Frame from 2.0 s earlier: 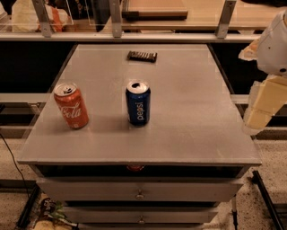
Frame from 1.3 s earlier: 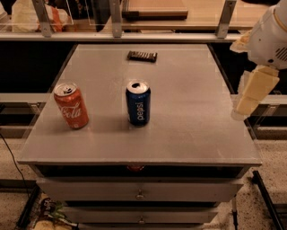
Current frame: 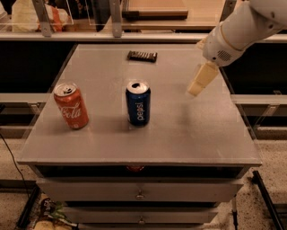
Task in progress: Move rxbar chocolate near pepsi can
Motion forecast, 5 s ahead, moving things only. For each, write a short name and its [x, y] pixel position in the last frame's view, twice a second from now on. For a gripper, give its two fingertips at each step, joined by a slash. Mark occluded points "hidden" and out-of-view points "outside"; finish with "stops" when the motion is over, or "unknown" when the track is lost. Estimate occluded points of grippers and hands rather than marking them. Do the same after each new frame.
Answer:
black rxbar chocolate bar: [142, 57] [142, 57] [142, 57] [142, 57] [142, 57] [142, 57] [142, 57] [142, 57] [142, 57] [139, 57] [134, 57]
robot gripper with beige fingers: [189, 95]/[198, 44] [175, 88]/[187, 46] [164, 82]/[178, 44] [154, 78]/[170, 44] [145, 79]/[160, 47] [141, 78]/[157, 49] [138, 75]/[156, 50] [137, 73]/[157, 51] [135, 72]/[156, 51] [134, 71]/[152, 53] [134, 70]/[147, 56]

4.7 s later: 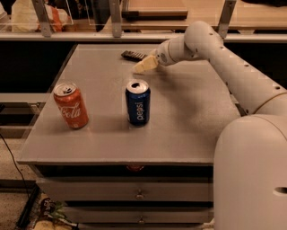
black rxbar chocolate bar: [136, 57] [133, 57] [130, 57] stops
robot gripper with beige fingers: [134, 71]/[150, 53] [134, 70]/[145, 57] [134, 69]/[141, 60] [134, 68]/[138, 62] [134, 68]/[138, 62] [133, 70]/[145, 57] [132, 72]/[152, 53] [130, 72]/[153, 50] [128, 71]/[152, 49] [122, 70]/[146, 48] [117, 71]/[139, 49]

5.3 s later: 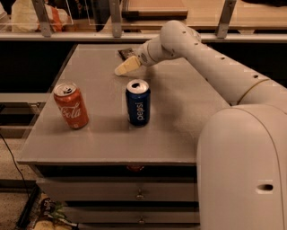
black rxbar chocolate bar: [129, 57] [129, 57] [129, 57] [129, 57] [129, 57] [127, 58] [124, 59] [123, 59] [123, 59] [132, 52] [138, 48]
robot gripper with beige fingers: [116, 73]/[136, 51] [115, 72]/[136, 51] [116, 71]/[135, 51] [116, 69]/[132, 52] [117, 67]/[128, 54] [119, 66]/[126, 56] [120, 65]/[123, 59] [121, 65]/[122, 60] [121, 65]/[122, 60] [131, 58]/[133, 52] [138, 54]/[140, 48]

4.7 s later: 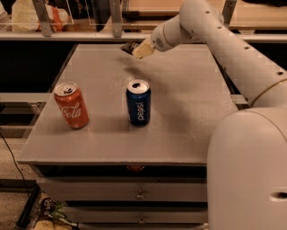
black rxbar chocolate bar: [135, 50] [140, 47] [146, 54] [156, 64] [168, 69] [174, 73] [174, 78] [171, 83] [166, 89] [161, 93] [163, 100]
robot gripper with beige fingers: [134, 56]/[136, 50] [140, 54]/[142, 47] [148, 60]/[150, 54] [159, 69]/[160, 62] [172, 75]/[174, 68] [178, 80]/[180, 72] [178, 85]/[180, 77] [176, 91]/[177, 82] [171, 97]/[173, 87] [165, 102]/[167, 90] [162, 103]/[167, 87]

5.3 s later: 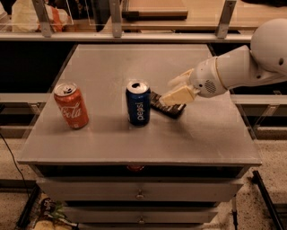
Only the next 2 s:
robot gripper with beige fingers: [161, 102]/[169, 84] [162, 108]/[173, 78] [163, 114]/[178, 72] [172, 114]/[183, 73] [182, 114]/[187, 73]

